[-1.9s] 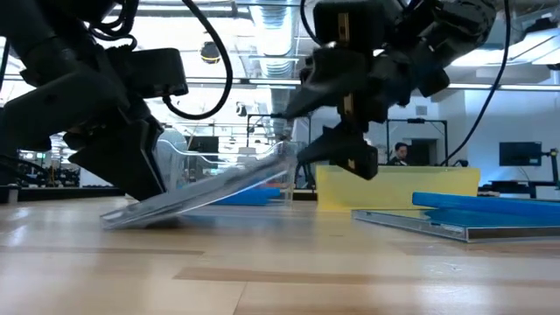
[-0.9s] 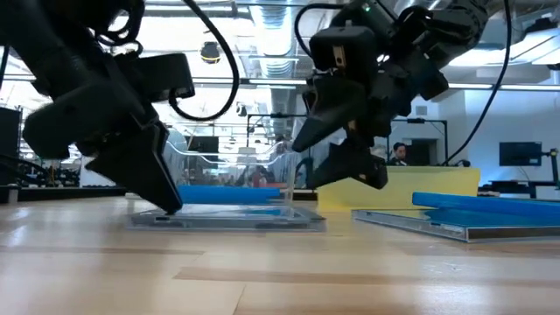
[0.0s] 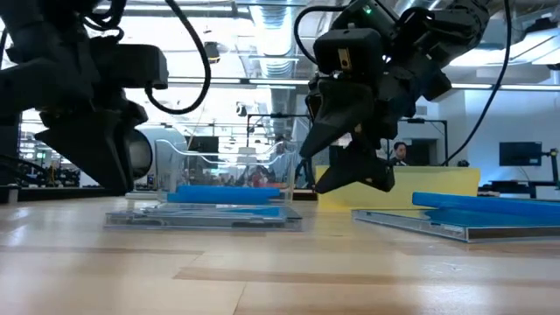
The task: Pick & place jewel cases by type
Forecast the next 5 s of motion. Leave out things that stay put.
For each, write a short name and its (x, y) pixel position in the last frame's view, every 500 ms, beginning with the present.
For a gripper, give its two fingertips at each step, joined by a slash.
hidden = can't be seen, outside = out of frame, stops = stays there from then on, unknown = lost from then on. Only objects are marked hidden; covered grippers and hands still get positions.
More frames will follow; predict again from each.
clear jewel case with black tray: (205, 217) (205, 217) (209, 217) (219, 217) (229, 217) (236, 217) (237, 216) (230, 213) (226, 208) (207, 166) (197, 148)
blue plastic disc case: (494, 206) (494, 206) (493, 207) (501, 206) (506, 206) stops
robot's left gripper: (131, 192)/(126, 194) (133, 229)/(127, 233) (143, 228)/(137, 231) (150, 226)/(144, 229) (160, 222)/(155, 225) (166, 219)/(162, 222) (170, 217)/(166, 220) (167, 226)/(163, 229) (164, 230)/(160, 233) stops
robot's right gripper: (303, 156)/(315, 187) (313, 174)/(328, 205) (293, 182)/(310, 217) (324, 189)/(343, 212) (310, 180)/(330, 202) (307, 191)/(324, 209) (293, 195)/(318, 225) (280, 173)/(301, 205) (284, 153)/(303, 189) (278, 92)/(291, 139) (254, 66)/(264, 113)

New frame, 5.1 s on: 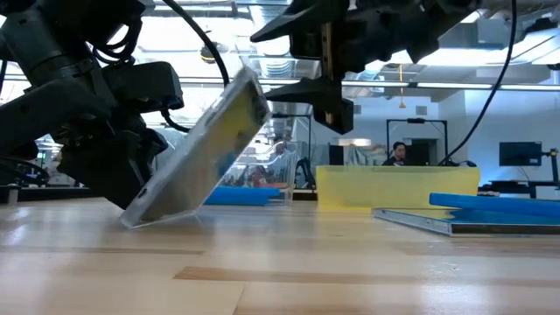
clear jewel case with black tray: (198, 150) (226, 178) (240, 193) (194, 138) (197, 139) (196, 140) (194, 140) (198, 141) (202, 147) stops
robot's left gripper: (163, 232)/(159, 234) (167, 229)/(163, 231) (171, 227)/(167, 230) (172, 227)/(168, 230) (173, 226)/(170, 229) (175, 226)/(171, 228) (174, 226)/(170, 229) (167, 231)/(162, 233) (168, 230)/(158, 235) (172, 227)/(161, 234) (173, 227)/(162, 233)
robot's right gripper: (253, 70)/(263, 116) (255, 104)/(270, 140) (257, 130)/(273, 164) (249, 43)/(254, 99) (243, 60)/(251, 111) (239, 63)/(247, 111) (242, 63)/(250, 112) (248, 63)/(256, 114) (249, 70)/(256, 117) (248, 70)/(255, 117) (249, 61)/(254, 110)

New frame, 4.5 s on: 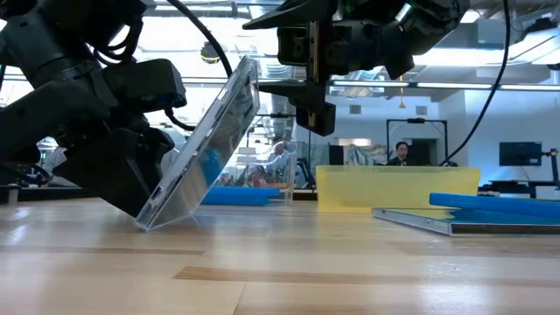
clear jewel case with black tray: (201, 147) (202, 147) (203, 148) (203, 147) (204, 147) (230, 157) (241, 180) (239, 216) (372, 248) stops
robot's right gripper: (248, 70)/(255, 117) (249, 61)/(254, 110) (253, 52)/(257, 104) (255, 56)/(255, 104) (263, 83)/(257, 117) (270, 151)/(270, 154) (266, 130)/(266, 142) (312, 168)/(306, 182) (301, 158)/(298, 177) (380, 171)/(362, 188) (490, 184)/(459, 196)

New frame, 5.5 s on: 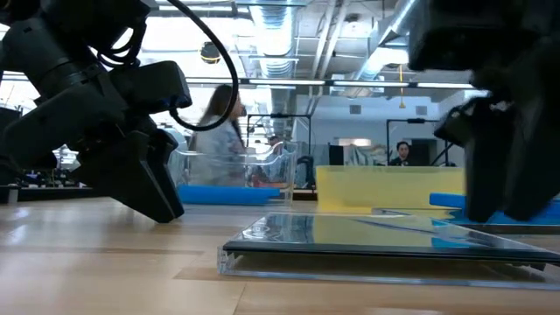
clear jewel case with black tray: (372, 248) (368, 248) (298, 236) (263, 230) (264, 229) (268, 229) (269, 230) (246, 231) (268, 226) stops
blue plastic disc case: (506, 206) (506, 206) (506, 206) (510, 206) (516, 207) stops
robot's left gripper: (183, 221)/(174, 226) (185, 218)/(172, 222) (169, 206)/(139, 203) (173, 204)/(146, 201) (162, 217)/(136, 216) (163, 227)/(141, 230) (170, 230)/(147, 235) (163, 236)/(142, 241) (167, 216)/(149, 220) (194, 185)/(180, 183) (180, 216)/(166, 217)
robot's right gripper: (508, 216)/(476, 219) (512, 260)/(478, 255) (384, 227)/(375, 227) (342, 213)/(345, 221) (349, 209)/(358, 224) (334, 193)/(350, 216) (319, 210)/(352, 240) (287, 185)/(319, 223) (308, 201)/(338, 229) (310, 200)/(338, 229) (322, 211)/(353, 238)

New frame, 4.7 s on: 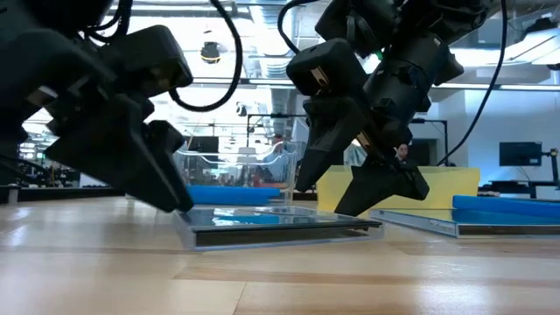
clear jewel case with black tray: (266, 226) (264, 225) (262, 224) (260, 224) (259, 223) (257, 223) (237, 219) (235, 219) (233, 218) (232, 218) (238, 218)
robot's left gripper: (190, 207)/(176, 206) (181, 215)/(168, 216) (187, 194)/(178, 192) (185, 152)/(165, 138) (190, 223)/(144, 208) (174, 263)/(139, 265) (164, 224)/(142, 230) (168, 200)/(154, 205) (160, 207)/(151, 214) (165, 201)/(160, 208) (175, 206)/(170, 213)
robot's right gripper: (315, 205)/(345, 234) (320, 211)/(351, 238) (309, 199)/(339, 231) (303, 195)/(331, 227) (301, 195)/(329, 225) (302, 194)/(329, 225) (295, 188)/(321, 221) (299, 194)/(323, 220) (292, 193)/(313, 215) (295, 191)/(316, 215) (297, 188)/(319, 215)

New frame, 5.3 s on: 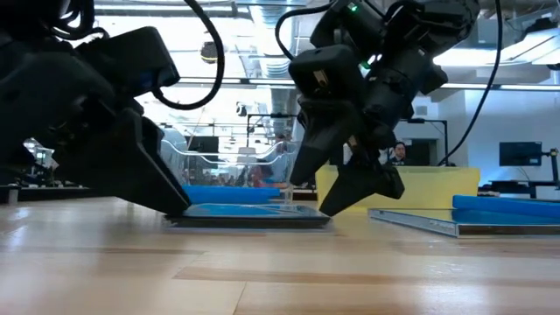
clear jewel case with black tray: (248, 217) (248, 217) (233, 217) (222, 219) (220, 220) (223, 220) (228, 220) (233, 220) (236, 219) stops
robot's left gripper: (175, 223)/(168, 230) (164, 242)/(156, 252) (147, 244)/(137, 255) (163, 193)/(150, 202) (145, 197)/(131, 208) (164, 223)/(145, 232) (168, 232)/(152, 238) (173, 229)/(157, 235) (190, 215)/(176, 220) (193, 211)/(180, 216) (198, 206)/(185, 211)
robot's right gripper: (295, 184)/(318, 213) (293, 181)/(316, 212) (280, 157)/(302, 196) (296, 182)/(319, 213) (288, 172)/(312, 206) (333, 201)/(350, 228) (337, 215)/(345, 229) (319, 207)/(327, 221) (315, 228)/(324, 237) stops

